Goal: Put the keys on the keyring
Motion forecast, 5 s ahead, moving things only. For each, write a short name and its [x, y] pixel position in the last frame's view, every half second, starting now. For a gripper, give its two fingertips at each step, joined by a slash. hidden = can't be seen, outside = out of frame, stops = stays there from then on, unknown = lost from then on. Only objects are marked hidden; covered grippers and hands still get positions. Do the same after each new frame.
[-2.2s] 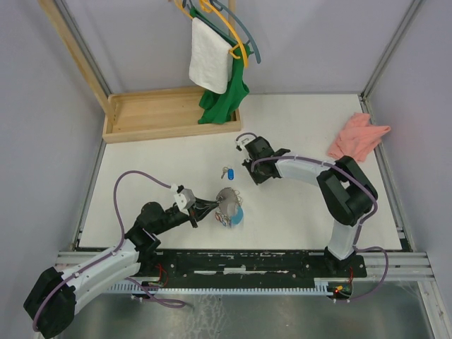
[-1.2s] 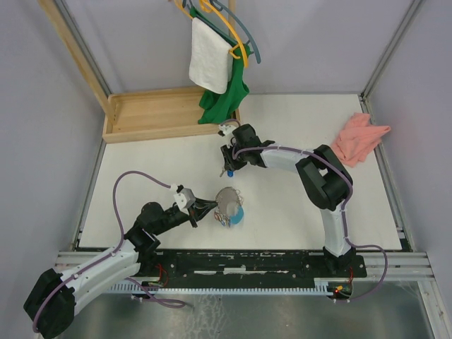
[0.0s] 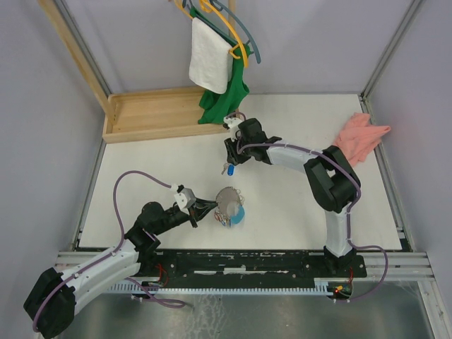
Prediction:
key with blue tag: [228, 169] [227, 169] [229, 169] [243, 173] [261, 185] [276, 200] [271, 198] [269, 198] [262, 193] [258, 188] [257, 187]
robot's right gripper: [229, 160]/[233, 157] [228, 163]/[231, 162] [232, 162]/[232, 162] [243, 160]/[243, 160] [262, 175]/[262, 175] [276, 197]/[276, 197] [271, 190]/[280, 188] [270, 203]/[281, 200] [251, 191]/[261, 190] [259, 183]/[267, 180] [264, 185]/[267, 184]

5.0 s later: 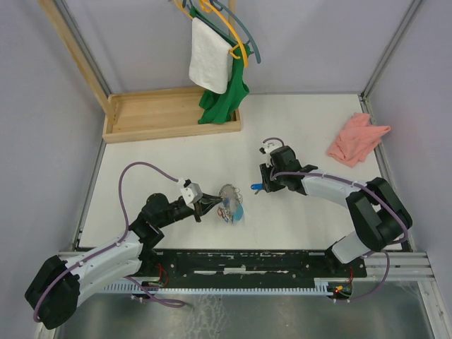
key with blue tag: [257, 188] [259, 183] [261, 185] [262, 189] [262, 189] [262, 189] [262, 189] [260, 188] [248, 189] [246, 209] [240, 207]
large metal keyring with blue handle and tagged keys: [231, 203] [231, 203] [231, 203] [232, 203] [232, 203] [232, 203] [232, 203] [231, 204] [231, 205] [234, 211] [235, 212]
robot's left gripper: [222, 199]/[222, 199] [222, 199]/[222, 199] [222, 199]/[222, 199] [222, 199]/[222, 199] [222, 199]/[222, 199] [222, 199]/[222, 199] [222, 199]/[222, 199] [223, 199]/[223, 199] [226, 199]/[226, 199] [230, 206]/[230, 206] [232, 207]/[232, 207]
robot's right gripper: [263, 186]/[268, 185] [266, 187]/[266, 187] [268, 192]/[268, 192] [268, 194]/[272, 192] [267, 195]/[272, 193] [266, 192]/[269, 190] [266, 192]/[267, 191] [266, 193]/[266, 193] [252, 190]/[252, 190] [245, 207]/[245, 207] [239, 205]/[239, 205]

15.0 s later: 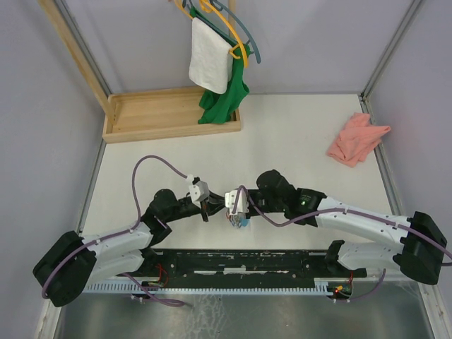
large metal keyring with blue handle and tagged keys: [239, 210] [250, 203] [249, 206] [248, 206] [245, 205] stops

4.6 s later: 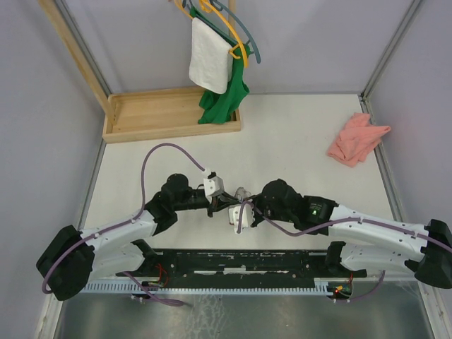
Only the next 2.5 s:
large metal keyring with blue handle and tagged keys: [242, 205] [242, 205] [243, 204] [248, 198] [243, 194] [245, 195]
robot's left gripper: [238, 200]/[238, 200] [238, 201]/[238, 201] [239, 200]/[239, 200] [237, 195]/[237, 195] [227, 186]/[230, 188] [187, 167]/[208, 170]
robot's right gripper: [244, 199]/[244, 199] [245, 202]/[245, 202] [242, 204]/[242, 204] [246, 204]/[246, 196] [262, 196]/[280, 177] [294, 184]/[321, 178]

